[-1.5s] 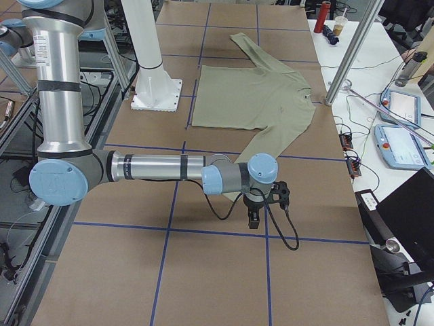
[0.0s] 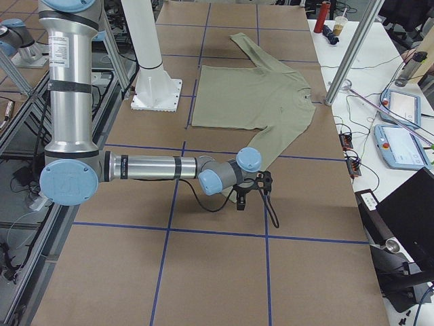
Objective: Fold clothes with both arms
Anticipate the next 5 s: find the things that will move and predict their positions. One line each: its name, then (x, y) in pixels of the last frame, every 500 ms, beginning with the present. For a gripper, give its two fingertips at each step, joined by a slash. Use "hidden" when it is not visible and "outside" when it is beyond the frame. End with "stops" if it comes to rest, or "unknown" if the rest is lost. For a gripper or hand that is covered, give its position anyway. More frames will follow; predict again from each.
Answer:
olive green long-sleeve shirt: (256, 104) (256, 104) (256, 104) (256, 104) (256, 104) (256, 103) (256, 103) (255, 100) (254, 95) stops
robot's right gripper: (240, 187)/(240, 207) (236, 187)/(234, 204) (238, 189)/(236, 206) (238, 192)/(235, 206) (238, 195)/(238, 198) (238, 185)/(238, 186) (249, 149)/(249, 149) (262, 95)/(261, 95) (262, 67)/(261, 67) (255, 58)/(255, 59) (257, 56)/(255, 61)

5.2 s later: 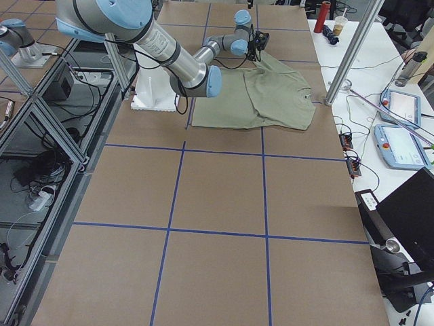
robot's left gripper: (251, 8)/(249, 10) (248, 17)/(246, 20) (242, 27)/(241, 31) (242, 30)/(240, 34) (243, 31)/(241, 34) (243, 32)/(241, 35) (242, 34)/(241, 35) (240, 35)/(240, 35) (250, 33)/(250, 33) (264, 40)/(264, 40) (273, 77)/(273, 77)
robot's right gripper: (259, 52)/(255, 61) (263, 61)/(256, 74) (262, 82)/(255, 96) (262, 84)/(255, 99) (261, 85)/(254, 99) (261, 85)/(254, 99) (261, 83)/(254, 97) (262, 83)/(255, 98) (267, 93)/(260, 108) (274, 102)/(266, 119) (272, 116)/(265, 134)

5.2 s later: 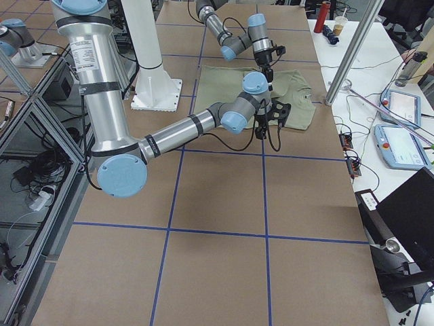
robot's left gripper: (271, 93)/(271, 93) (268, 100)/(271, 100) (260, 85)/(264, 84) (257, 68)/(260, 68) (257, 66)/(259, 66) (256, 66)/(259, 65) (256, 66)/(258, 65) (255, 64)/(258, 64) (238, 62)/(242, 63) (216, 63)/(219, 68) (212, 62)/(215, 68)
robot's right gripper: (272, 121)/(265, 138) (271, 123)/(264, 140) (251, 110)/(243, 125) (222, 106)/(212, 118) (205, 111)/(195, 121) (202, 117)/(193, 126) (201, 119)/(192, 128) (196, 123)/(195, 124) (193, 119)/(193, 119) stops

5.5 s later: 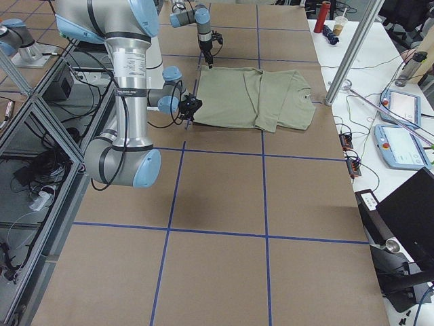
olive green long-sleeve shirt: (253, 99) (253, 99) (253, 99) (253, 99) (253, 99) (248, 98) (244, 97) (252, 98) (264, 99) (268, 98) (270, 98)
robot's left gripper: (208, 63)/(211, 69) (204, 64)/(207, 70) (204, 65)/(207, 71) (204, 66)/(206, 70) (203, 69)/(203, 69) (192, 65)/(192, 65) (191, 59)/(191, 59) (224, 54)/(224, 55) (255, 56)/(255, 56) (273, 59)/(273, 59) (279, 64)/(279, 64)
robot's right gripper: (193, 120)/(193, 121) (193, 120)/(193, 121) (193, 121)/(193, 121) (193, 121)/(193, 121) (193, 120)/(193, 120) (190, 118)/(190, 118) (190, 111)/(190, 112) (225, 111)/(225, 111) (270, 113)/(269, 113) (289, 119)/(289, 119) (295, 123)/(294, 124)

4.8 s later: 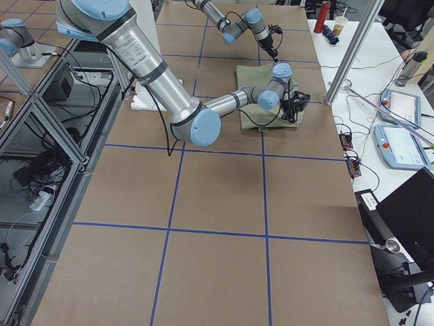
olive green long-sleeve shirt: (270, 98) (270, 98) (271, 98) (271, 98) (271, 98) (271, 98) (271, 98) (271, 98) (250, 104) (226, 111) (216, 114)
robot's left gripper: (278, 63)/(278, 63) (280, 65)/(280, 65) (281, 63)/(282, 64) (281, 60)/(283, 62) (280, 60)/(282, 62) (280, 60)/(282, 62) (280, 60)/(282, 62) (280, 60)/(282, 62) (273, 61)/(275, 63) (259, 57)/(262, 59) (249, 58)/(251, 58)
robot's right gripper: (294, 123)/(293, 123) (296, 123)/(295, 124) (298, 119)/(295, 123) (286, 120)/(280, 128) (264, 119)/(255, 128) (252, 122)/(243, 131) (249, 125)/(243, 130) (245, 125)/(244, 125) (215, 114)/(215, 114) (176, 107)/(176, 107) (164, 108)/(158, 111)

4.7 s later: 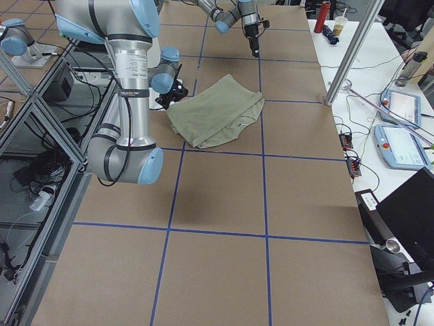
olive green long-sleeve shirt: (216, 113) (216, 114) (216, 114) (216, 114) (216, 114) (217, 113) (223, 111) (228, 108) (241, 104) (254, 100) (256, 100)
robot's left gripper: (255, 57)/(257, 58) (245, 58)/(248, 58) (228, 66)/(233, 70) (223, 72)/(227, 77) (224, 74)/(226, 77) (224, 76)/(226, 79) (225, 77)/(226, 79) (245, 68)/(245, 68) (278, 67)/(278, 67) (291, 74)/(291, 74) (295, 76)/(295, 76)
robot's right gripper: (166, 108)/(166, 109) (171, 104)/(162, 110) (212, 92)/(200, 102) (228, 95)/(217, 106) (232, 97)/(221, 109) (232, 98)/(222, 109) (232, 98)/(222, 110) (233, 99)/(222, 110) (234, 97)/(223, 108) (235, 95)/(226, 108) (236, 93)/(226, 105)

